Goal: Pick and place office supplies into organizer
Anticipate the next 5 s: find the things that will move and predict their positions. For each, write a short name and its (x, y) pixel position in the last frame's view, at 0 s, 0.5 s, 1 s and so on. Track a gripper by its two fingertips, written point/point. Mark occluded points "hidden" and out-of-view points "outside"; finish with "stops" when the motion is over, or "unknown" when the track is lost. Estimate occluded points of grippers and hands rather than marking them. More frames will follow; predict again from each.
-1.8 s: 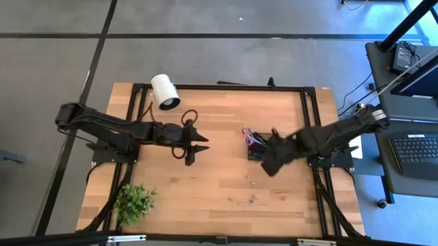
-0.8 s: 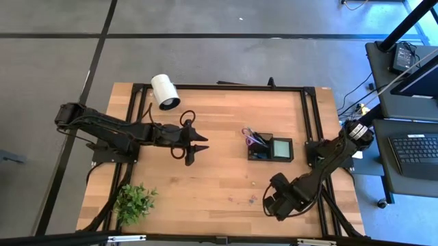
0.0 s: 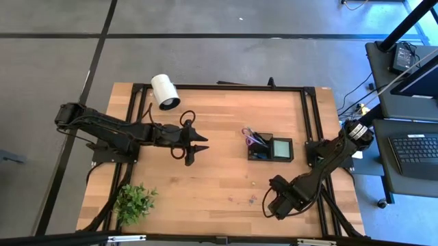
robot's right gripper: (282, 203)/(290, 195) (281, 205)/(283, 193) (282, 207)/(280, 194) (286, 207)/(283, 195) (284, 201)/(281, 193) (281, 198)/(280, 194) (281, 197)/(281, 194) (268, 176)/(269, 174) (261, 154)/(262, 152) stops

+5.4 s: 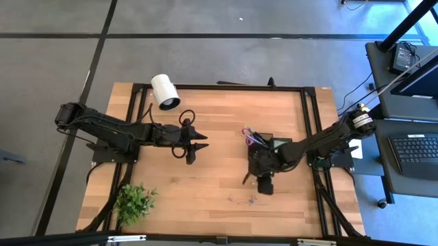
robot's right gripper: (257, 181)/(257, 175) (256, 185)/(253, 178) (255, 183)/(251, 178) (255, 187)/(250, 183) (256, 188)/(251, 183) (257, 186)/(254, 184) (255, 176)/(254, 174) (255, 155)/(255, 153) stops

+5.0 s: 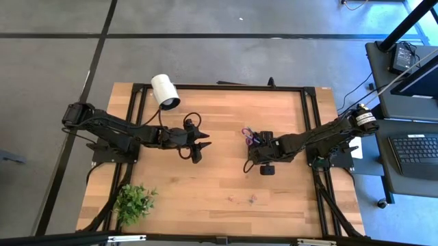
robot's right gripper: (258, 155)/(258, 151) (258, 155)/(258, 152) (259, 156)/(258, 151) (254, 165)/(254, 157) (253, 187)/(256, 180) (252, 196)/(255, 191) (250, 199)/(254, 194) (249, 201)/(255, 193) (251, 200)/(257, 192) (253, 200)/(258, 192) (255, 198)/(257, 195)

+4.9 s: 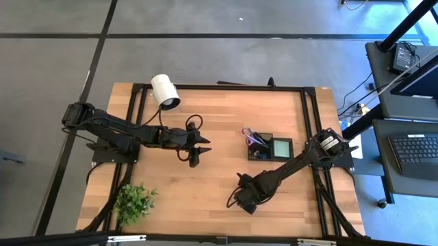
robot's right gripper: (255, 198)/(257, 194) (255, 199)/(257, 197) (258, 182)/(260, 180) (255, 156)/(257, 154) (257, 154)/(259, 151) (256, 156)/(260, 151) (250, 179)/(251, 170) (257, 205)/(250, 199) (257, 208)/(249, 204) stops

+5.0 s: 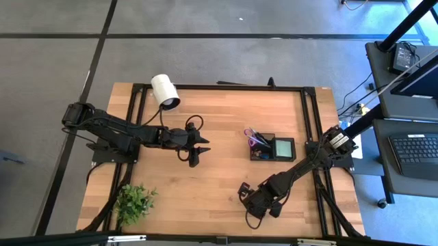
robot's right gripper: (255, 206)/(250, 203) (253, 205)/(251, 204) (251, 188)/(250, 186) (257, 165)/(257, 162) (264, 155)/(264, 152) (263, 156)/(263, 153) (261, 159)/(261, 151) (232, 178)/(229, 169) (229, 198)/(223, 191) (232, 204)/(227, 199) (231, 203)/(226, 199)

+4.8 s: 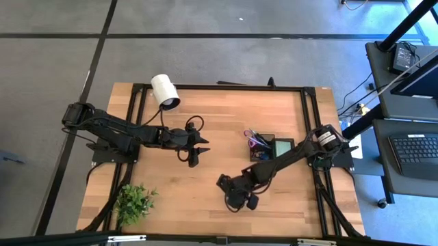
robot's right gripper: (231, 202)/(226, 198) (231, 202)/(226, 199) (232, 204)/(226, 200) (236, 202)/(230, 198) (235, 203)/(230, 199) (233, 201)/(231, 200) (232, 179)/(232, 176) (258, 154)/(259, 152) (261, 152)/(262, 151) (261, 154)/(264, 150) (256, 155)/(262, 148)

